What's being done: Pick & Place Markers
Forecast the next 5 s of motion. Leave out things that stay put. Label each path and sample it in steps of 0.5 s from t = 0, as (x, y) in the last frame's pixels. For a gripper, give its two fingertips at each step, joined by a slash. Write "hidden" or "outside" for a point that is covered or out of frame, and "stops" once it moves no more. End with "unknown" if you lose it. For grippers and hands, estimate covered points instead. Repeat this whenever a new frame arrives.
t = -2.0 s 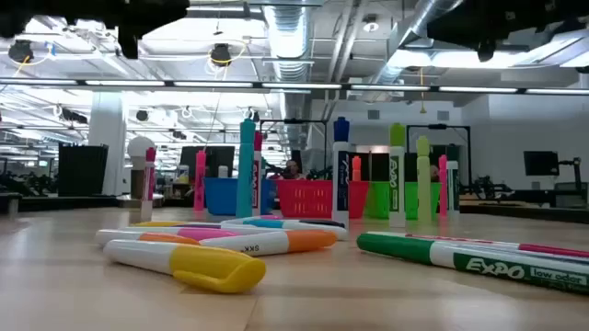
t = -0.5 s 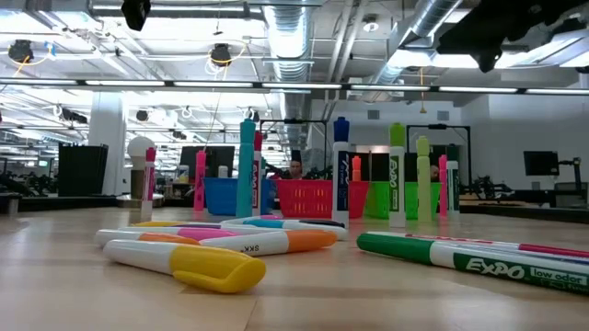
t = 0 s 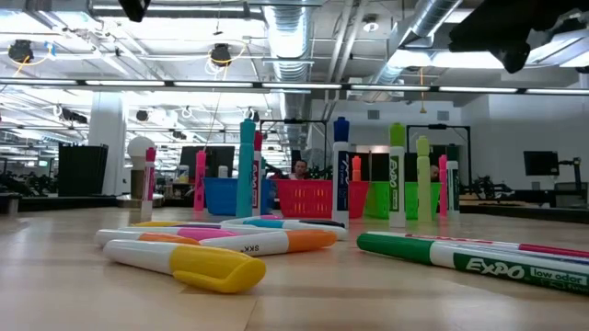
robot's right gripper: (450, 41)/(449, 50) (446, 96)/(448, 104) (447, 141)/(449, 146) (429, 148)/(431, 153) (418, 143)/(421, 150) (403, 145)/(412, 155) (399, 146)/(408, 156) (391, 144)/(401, 154) (379, 135)/(389, 144) stops

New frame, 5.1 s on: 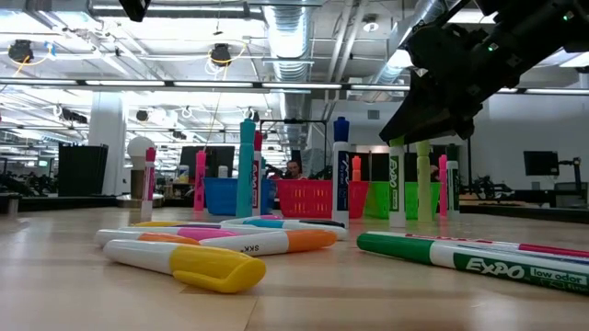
lime green Expo marker: (397, 175) (397, 175) (397, 175) (394, 166) (392, 157) (391, 143) (392, 109) (382, 73) (379, 85) (376, 103) (377, 133)
robot's right gripper: (382, 139)/(387, 144) (382, 139)/(387, 144) (382, 139)/(386, 144) (383, 140)/(386, 143) (379, 133)/(383, 137) (373, 105)/(375, 109) (372, 72)/(375, 77) (366, 45)/(368, 48) (357, 60)/(361, 62) (365, 87)/(369, 89) (357, 124)/(362, 126)

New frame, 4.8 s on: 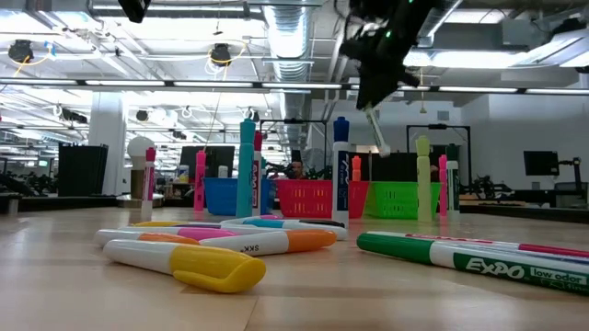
lime green Expo marker: (375, 126) (379, 144) (389, 146) (396, 146) (397, 146) (389, 163) (378, 188) hidden hidden hidden hidden
robot's right gripper: (359, 112)/(363, 113) (361, 128)/(366, 129) (371, 131)/(376, 132) (374, 132)/(379, 133) (375, 132)/(379, 133) (374, 132)/(380, 132) (373, 131)/(381, 133) (368, 117)/(375, 119) (384, 43)/(391, 46) (436, 32)/(444, 35) (461, 77)/(465, 82)

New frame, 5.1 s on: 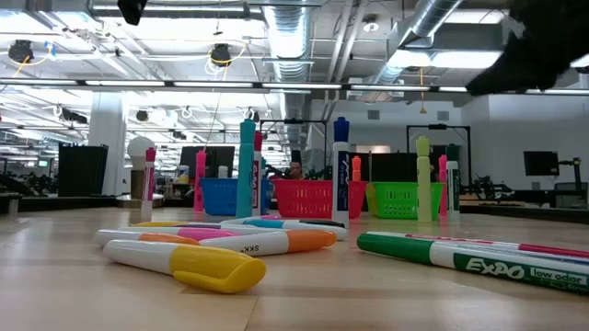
robot's right gripper: (467, 92)/(470, 95) (466, 105)/(470, 108) (480, 106)/(486, 112) (484, 112)/(489, 119) (479, 124)/(487, 130) (475, 130)/(483, 134) (470, 140)/(480, 143) (463, 153)/(477, 156) (463, 147)/(474, 150) (472, 125)/(479, 131) (484, 114)/(484, 120)

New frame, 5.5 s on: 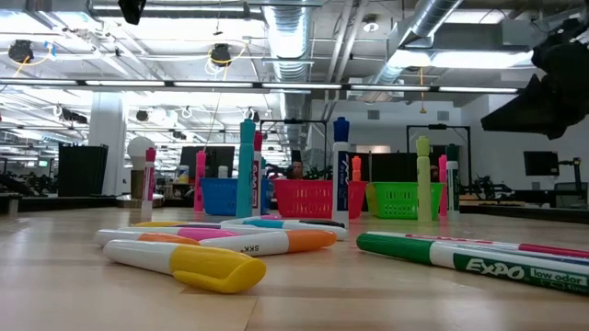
robot's right gripper: (481, 125)/(482, 128) (473, 142)/(475, 147) (466, 146)/(471, 151) (463, 159)/(467, 163) (457, 158)/(461, 162) (455, 157)/(459, 161) (452, 159)/(456, 163) (443, 160)/(447, 163) stops

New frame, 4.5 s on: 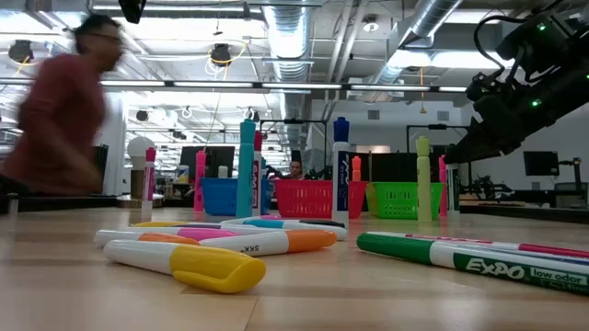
dark green Expo marker: (453, 182) (451, 177) (449, 158) (441, 136) (425, 138) (408, 156) (401, 166) (406, 162) (409, 164) (408, 169) (408, 172)
robot's left gripper: outside outside outside outside outside outside outside outside outside (185, 8)/outside (185, 8)/outside
robot's right gripper: (443, 163)/(445, 164) (443, 160)/(445, 161) (442, 142)/(444, 143) (433, 109)/(434, 110) (412, 122)/(414, 123) (397, 138)/(398, 140) (388, 147)/(390, 149) (395, 146)/(396, 148) (397, 148)/(398, 150) stops

